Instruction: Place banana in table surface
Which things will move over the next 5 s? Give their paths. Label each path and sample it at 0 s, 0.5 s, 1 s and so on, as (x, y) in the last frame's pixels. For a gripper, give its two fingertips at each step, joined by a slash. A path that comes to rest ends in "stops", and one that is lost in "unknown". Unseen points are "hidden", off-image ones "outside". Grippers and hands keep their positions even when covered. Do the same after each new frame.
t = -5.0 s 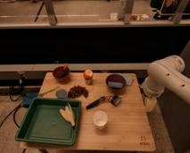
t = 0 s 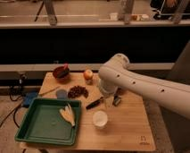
robot's right gripper: (106, 107)/(97, 88) (101, 108)/(91, 88) (97, 107)/(87, 88) (95, 106)/(85, 88) (92, 104)/(82, 86) (89, 105)/(78, 87) (86, 106)/(75, 88) (85, 106)/(73, 90) (83, 107)/(71, 91) (83, 109)/(70, 94) (83, 111)/(69, 97)

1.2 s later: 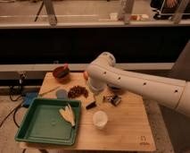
robot's right gripper: (97, 105)/(87, 86) (92, 106)/(82, 87) (90, 105)/(80, 87) (88, 104)/(77, 87) (86, 105)/(74, 88) (84, 107)/(72, 91) (83, 108)/(70, 93) (83, 110)/(70, 95) (83, 111)/(69, 98) (83, 114)/(69, 101) (83, 114)/(68, 102)

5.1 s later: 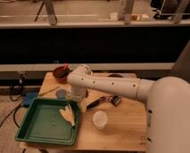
yellow banana peel: (68, 115) (68, 116) (68, 116) (67, 117) (67, 118) (66, 119) (66, 119) (66, 120) (67, 119) (69, 117) (71, 115)
green plastic tray: (49, 121) (49, 122) (49, 123) (48, 123) (48, 124) (48, 125) (47, 126) stops
robot's right gripper: (82, 113)/(67, 101) (74, 108)/(55, 99) (69, 110)/(47, 111) (71, 111)/(50, 114) (72, 113)/(52, 117) (73, 114)/(53, 118) (71, 115)/(56, 118) (67, 116)/(61, 116) (64, 115)/(63, 115) (64, 109)/(62, 110) (69, 105)/(68, 106)

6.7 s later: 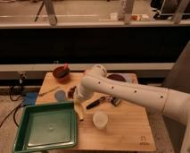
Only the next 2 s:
yellow banana peel: (79, 109) (80, 108) (97, 105) (117, 113) (125, 119)
robot's right gripper: (76, 103)/(75, 103) (78, 102)/(76, 102) (93, 97)/(92, 97) (116, 103)/(114, 103) (123, 115)/(121, 115)

